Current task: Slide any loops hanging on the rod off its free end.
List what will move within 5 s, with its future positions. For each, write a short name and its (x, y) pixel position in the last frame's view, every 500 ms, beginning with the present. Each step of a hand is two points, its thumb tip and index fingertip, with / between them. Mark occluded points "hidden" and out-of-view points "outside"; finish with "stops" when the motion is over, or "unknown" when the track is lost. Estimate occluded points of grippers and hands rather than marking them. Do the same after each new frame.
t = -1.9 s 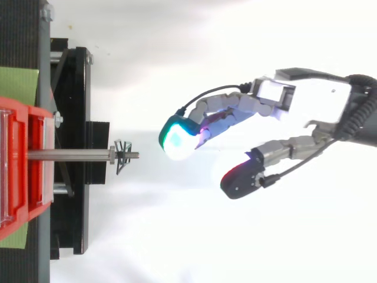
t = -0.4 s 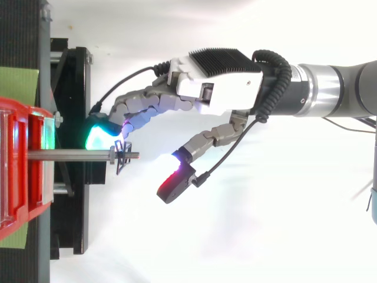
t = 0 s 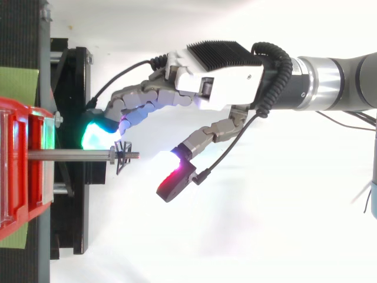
black rectangular loop: (123, 158) (123, 158) (123, 158) (123, 157) (123, 156) (122, 157) (123, 158) (125, 162) (153, 152) (188, 138) (226, 131)
black rectangular loop: (121, 156) (121, 156) (122, 155) (123, 155) (125, 155) (126, 154) (127, 155) (131, 159) (160, 148) (194, 132) (232, 123)
black rectangular loop: (125, 156) (125, 156) (125, 156) (126, 156) (129, 156) (130, 155) (131, 156) (135, 160) (164, 148) (198, 133) (237, 122)
robot hand with glowing fingertips: (151, 189)/(94, 154) (154, 197)/(96, 162) (151, 195)/(100, 163) (148, 193)/(106, 166) (139, 181)/(113, 173) (135, 175)/(115, 175) (136, 177)/(116, 179) (142, 180)/(122, 180) (170, 169)/(153, 169) (203, 154)/(189, 156) (240, 150)/(224, 152)

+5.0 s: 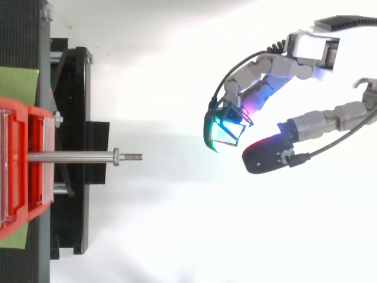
black rectangular loop: (226, 131) (220, 130) (194, 126) (167, 123) (162, 122) stops
black rectangular loop: (232, 123) (229, 123) (231, 111) (233, 100) (229, 90) (206, 94) (188, 97) (173, 97) stops
black rectangular loop: (237, 122) (238, 126) (242, 120) (245, 115) (242, 101) (256, 90) (260, 91) (261, 94) (292, 94) (299, 93) (296, 93)
robot hand with glowing fingertips: (240, 150)/(224, 152) (241, 149)/(227, 160) (246, 146)/(232, 155) (252, 144)/(238, 149) (247, 125)/(239, 144) (250, 126)/(239, 139) (251, 131)/(238, 140) (251, 136)/(237, 141) (294, 150)/(276, 150) (300, 149)/(283, 148) (297, 151)/(280, 149)

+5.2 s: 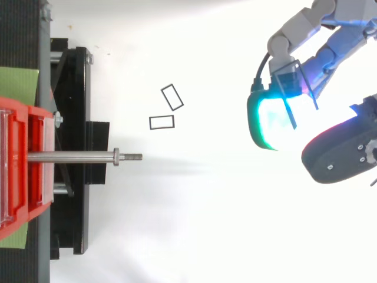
black rectangular loop: (295, 94) (299, 96) (309, 100) (291, 92) (291, 90) (289, 94) stops
robot's hand: (316, 163) (313, 164) (312, 164) (312, 163) (313, 158) (310, 160) (309, 158) (311, 159) (312, 159) (314, 160) (317, 161)

